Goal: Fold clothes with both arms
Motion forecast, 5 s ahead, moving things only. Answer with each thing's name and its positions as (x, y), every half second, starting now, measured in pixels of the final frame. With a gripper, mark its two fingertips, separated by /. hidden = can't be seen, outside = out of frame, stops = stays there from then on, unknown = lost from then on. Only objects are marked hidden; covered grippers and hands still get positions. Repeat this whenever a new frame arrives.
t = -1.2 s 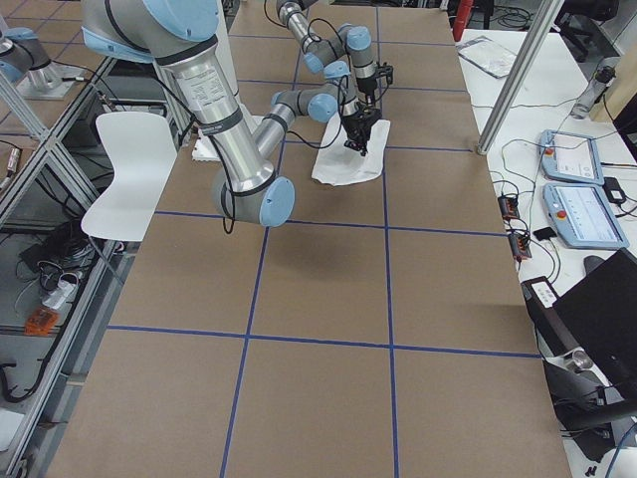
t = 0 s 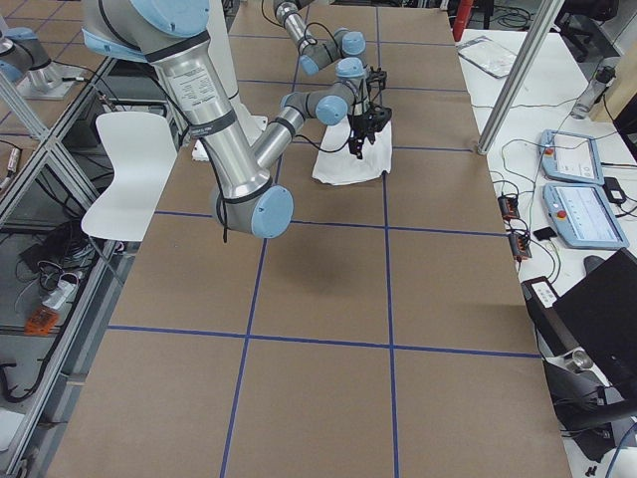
robot's left gripper: (368, 110)/(366, 123) (384, 112)/(382, 126) (403, 108)/(403, 123) (403, 90)/(400, 102) (398, 74)/(392, 85) (398, 73)/(391, 84) (398, 72)/(391, 83) (393, 64)/(385, 74) (390, 22)/(379, 33) outside/(371, 3) outside
robot's right gripper: (372, 142)/(361, 158) (371, 142)/(360, 159) (369, 143)/(358, 160) (370, 140)/(361, 157) (378, 139)/(371, 156) (372, 139)/(366, 155) (371, 145)/(367, 160) (385, 158)/(386, 174) (378, 191)/(386, 211) (347, 230)/(352, 255) (318, 267)/(322, 298)

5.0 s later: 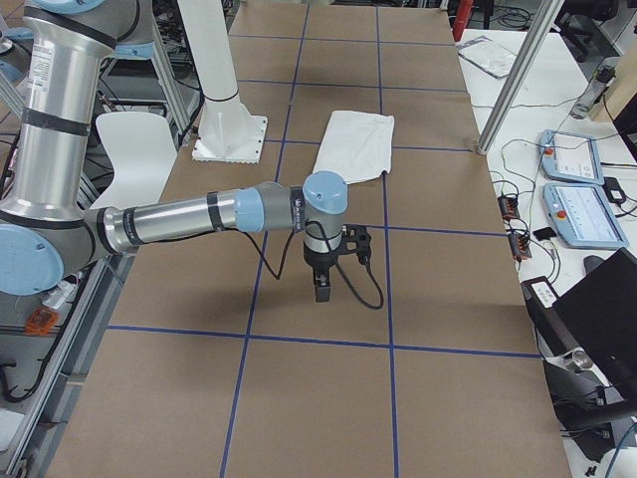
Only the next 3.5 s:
robot's right gripper: (317, 269)/(320, 300) (300, 289)/(300, 323) stops

